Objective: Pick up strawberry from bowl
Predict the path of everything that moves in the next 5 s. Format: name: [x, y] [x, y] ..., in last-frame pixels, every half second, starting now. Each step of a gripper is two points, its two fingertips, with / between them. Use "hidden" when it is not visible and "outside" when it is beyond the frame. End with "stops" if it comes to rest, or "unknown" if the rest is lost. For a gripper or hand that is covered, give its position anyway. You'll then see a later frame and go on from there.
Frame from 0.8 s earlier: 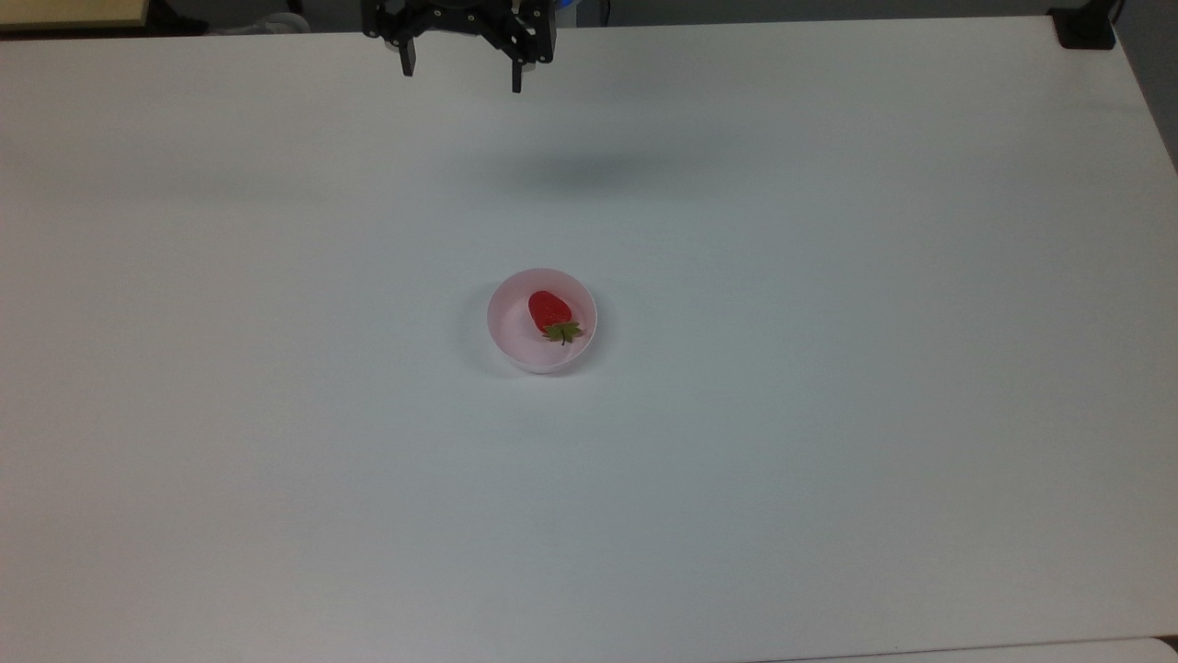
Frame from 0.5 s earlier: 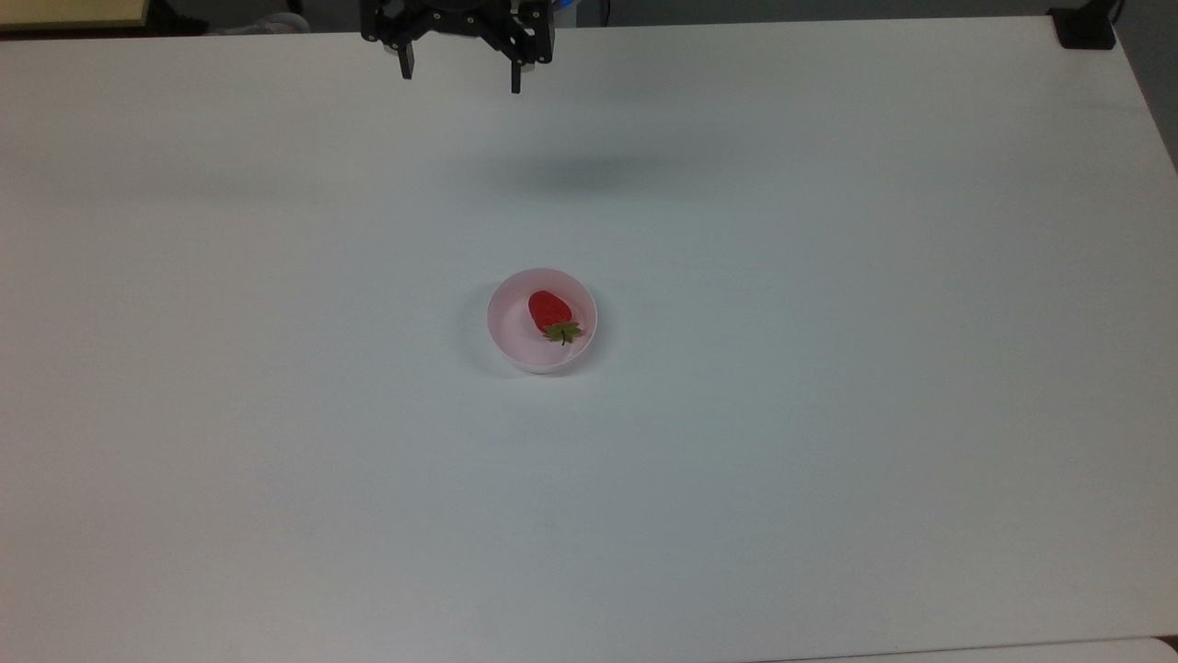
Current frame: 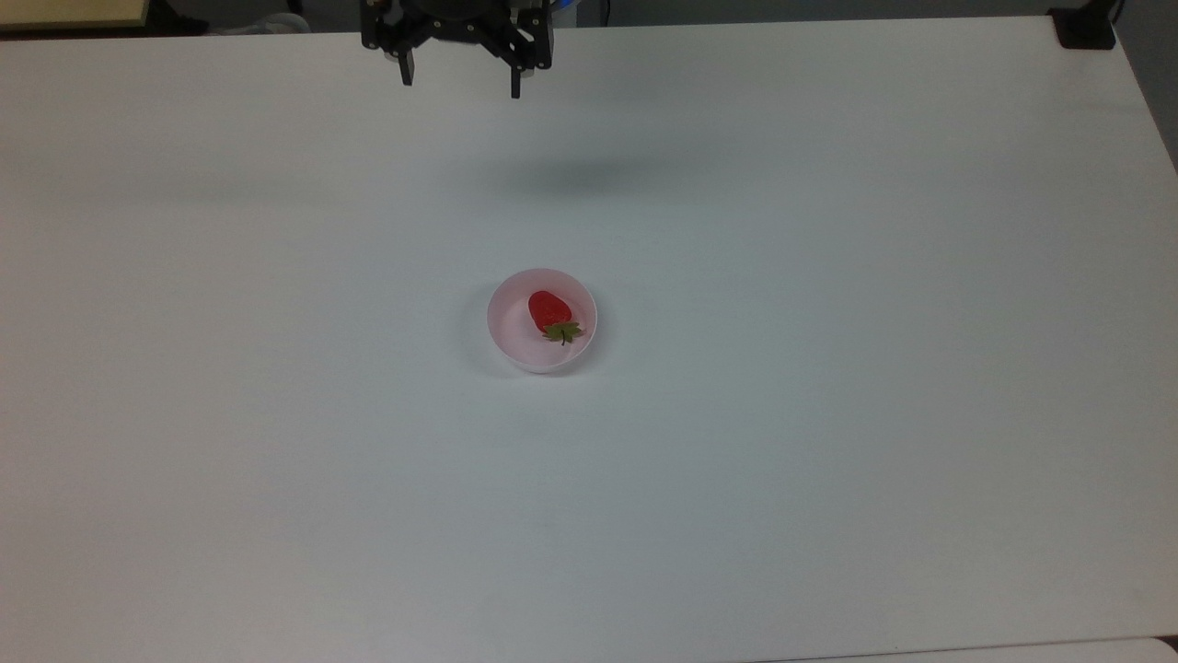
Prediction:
red toy strawberry: [554, 317] [554, 317] [554, 317] [555, 317] [562, 319] [562, 319] [560, 319] [561, 320] [567, 321] [569, 321] [534, 297]
gripper: [413, 82]/[509, 92] [439, 172]/[529, 176] [484, 267]/[554, 265] [498, 294]/[565, 294] [516, 302]/[576, 303] [511, 304]/[574, 306] [519, 306]/[581, 306] [532, 320]/[592, 321] [542, 323]/[597, 323] [550, 328]/[584, 328] [532, 306]/[568, 307]

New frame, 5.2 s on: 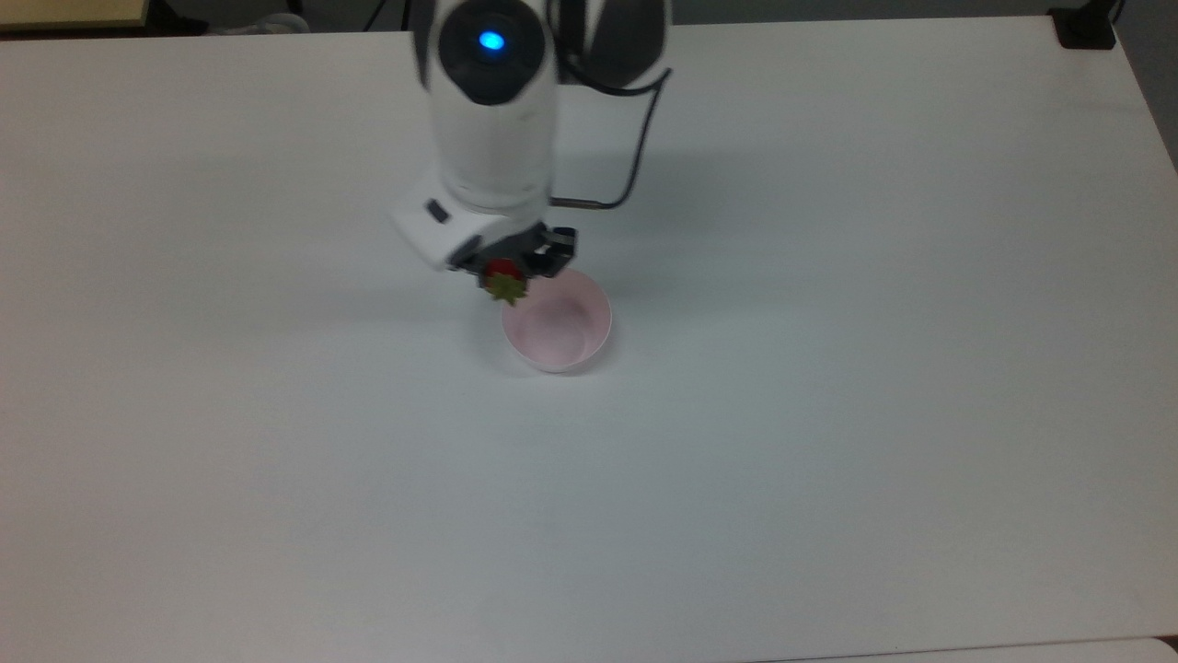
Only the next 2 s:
red toy strawberry: [503, 276] [320, 271] [282, 293] [291, 283] [291, 282]
gripper: [490, 282]/[527, 285] [303, 273]/[343, 279] [241, 257]/[321, 273] [306, 147]/[403, 162] [364, 74]/[464, 91]

